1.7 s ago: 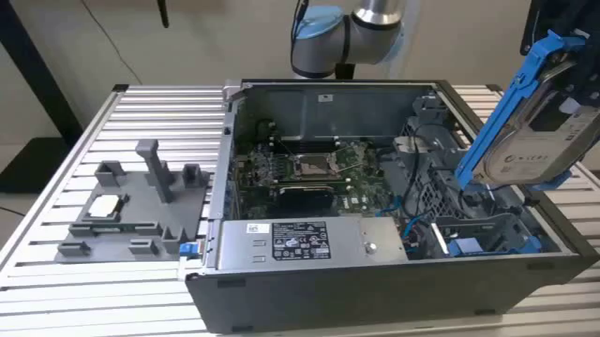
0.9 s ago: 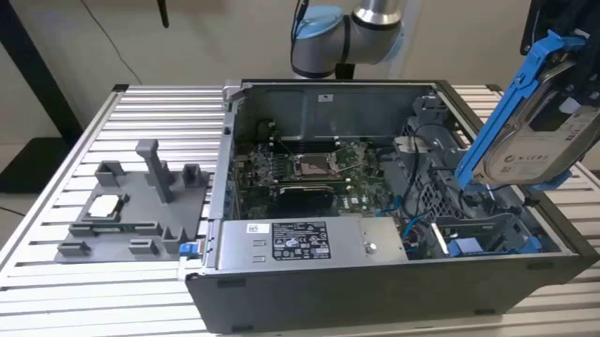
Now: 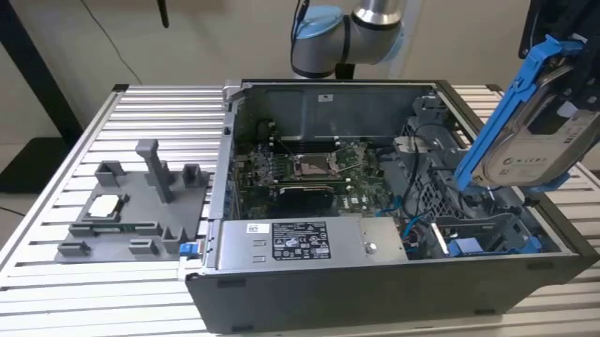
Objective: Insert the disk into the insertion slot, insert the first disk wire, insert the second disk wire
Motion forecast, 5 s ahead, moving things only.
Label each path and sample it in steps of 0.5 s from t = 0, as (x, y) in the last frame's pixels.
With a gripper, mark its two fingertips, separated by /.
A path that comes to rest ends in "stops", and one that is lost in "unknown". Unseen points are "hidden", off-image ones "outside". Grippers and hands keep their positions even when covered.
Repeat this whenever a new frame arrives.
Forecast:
hard disk in blue caddy: (549, 120) (545, 128) (541, 137) (536, 145) (531, 154) (526, 162) (520, 170) (518, 174) (515, 178) (513, 182) (510, 186)
gripper: (523, 116)/(539, 131) (519, 125)/(535, 140) (517, 134)/(532, 149) (514, 143)/(528, 158) (510, 150)/(524, 166) (506, 157)/(520, 173) (502, 163)/(515, 179) (498, 168)/(511, 184) (498, 168)/(511, 184) (495, 173)/(508, 188) (493, 178)/(505, 194)

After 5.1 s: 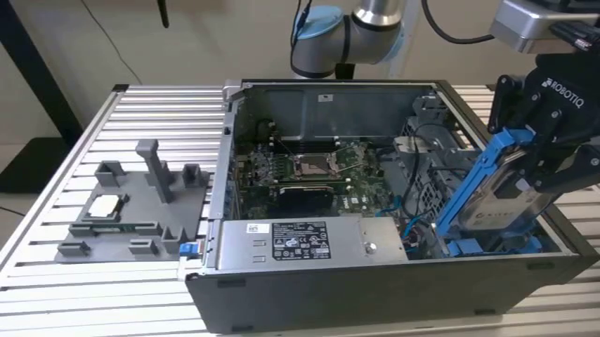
hard disk in blue caddy: (510, 186) (510, 186) (508, 189) (506, 192) (502, 197) (499, 203) (496, 208) (494, 211) (492, 214) (490, 217) (485, 224)
gripper: (493, 179)/(505, 194) (494, 178)/(506, 193) (492, 179)/(504, 195) (488, 184)/(499, 199) (484, 188)/(495, 204) (482, 184)/(496, 205) (482, 181)/(496, 202) (480, 179)/(497, 204) (480, 183)/(492, 202) stops

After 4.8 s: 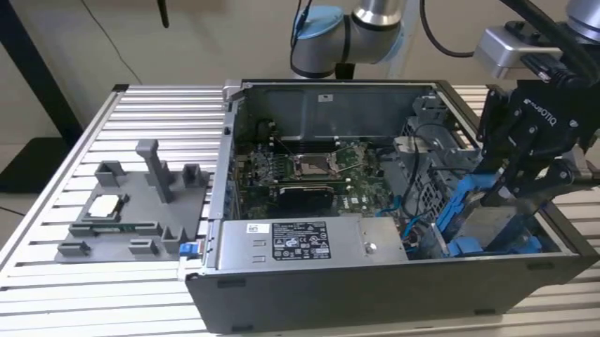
hard disk in blue caddy: (488, 219) (479, 233) (470, 246) stops
gripper: (479, 184)/(490, 200) (481, 175)/(494, 196) (480, 170)/(492, 190) (475, 166)/(487, 186) (475, 163)/(487, 182) (473, 165)/(484, 184) (473, 169)/(480, 181) (475, 174)/(478, 179) (477, 178)/(480, 183) (477, 181)/(480, 187) (477, 184)/(480, 190)

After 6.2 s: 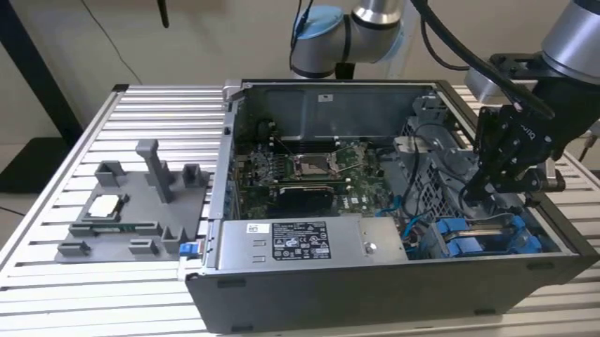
gripper: (476, 190)/(479, 196) (475, 192)/(478, 198) (474, 194)/(477, 200) (473, 196)/(476, 202) (473, 196)/(476, 202) (472, 198)/(475, 203) (477, 198)/(480, 204) (484, 200)/(487, 206) (492, 205)/(496, 211) stops

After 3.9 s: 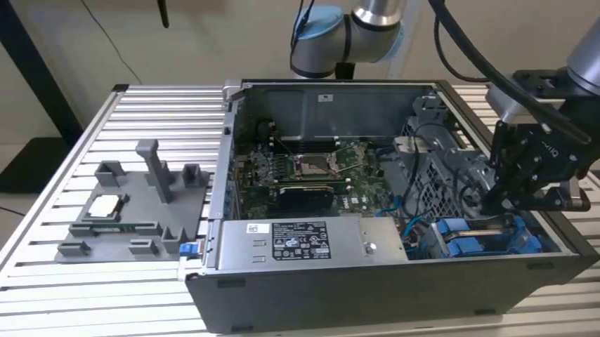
gripper: (491, 204)/(495, 210) (493, 205)/(497, 211) (494, 205)/(498, 211) (497, 205)/(500, 211) (497, 205)/(501, 212) (498, 206)/(501, 212) (498, 206)/(501, 212) (498, 206)/(502, 212) (503, 206)/(507, 212) stops

